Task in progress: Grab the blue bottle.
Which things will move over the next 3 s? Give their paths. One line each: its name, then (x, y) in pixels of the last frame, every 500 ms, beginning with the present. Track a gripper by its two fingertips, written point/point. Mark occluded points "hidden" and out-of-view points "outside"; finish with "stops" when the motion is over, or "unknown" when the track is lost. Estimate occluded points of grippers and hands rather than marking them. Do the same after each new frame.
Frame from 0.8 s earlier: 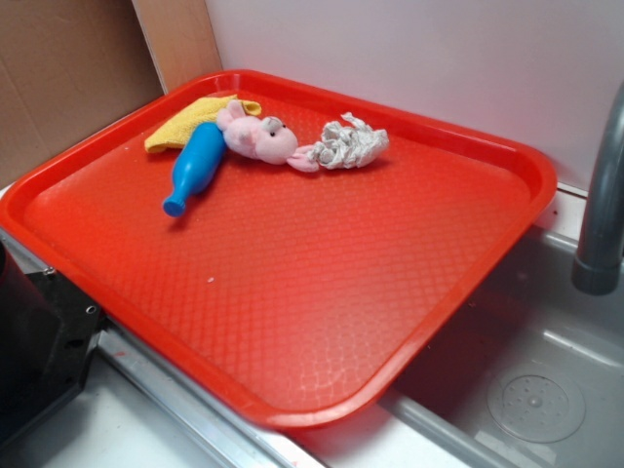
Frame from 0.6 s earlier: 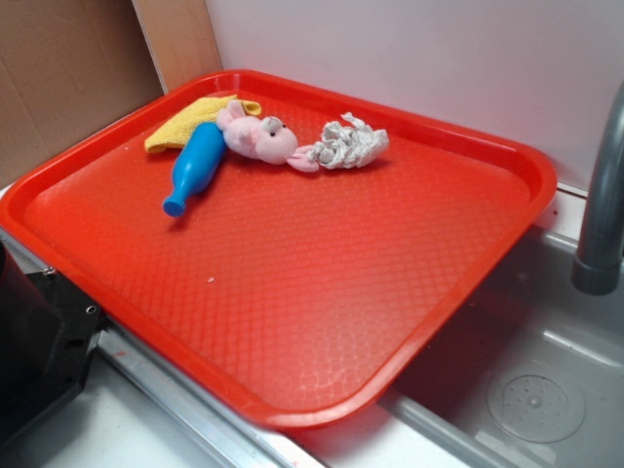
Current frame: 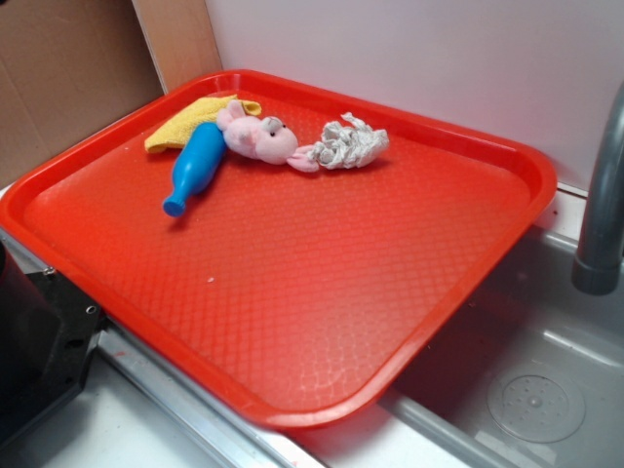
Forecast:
blue plastic bottle: (196, 165) (196, 165) (196, 165) (196, 165) (194, 164) (184, 158) (171, 148)
robot's right gripper: outside outside (61, 45)/(134, 39) (107, 107)/(178, 102) (150, 150)/(215, 149) (174, 161)/(222, 160) (159, 141)/(207, 142)

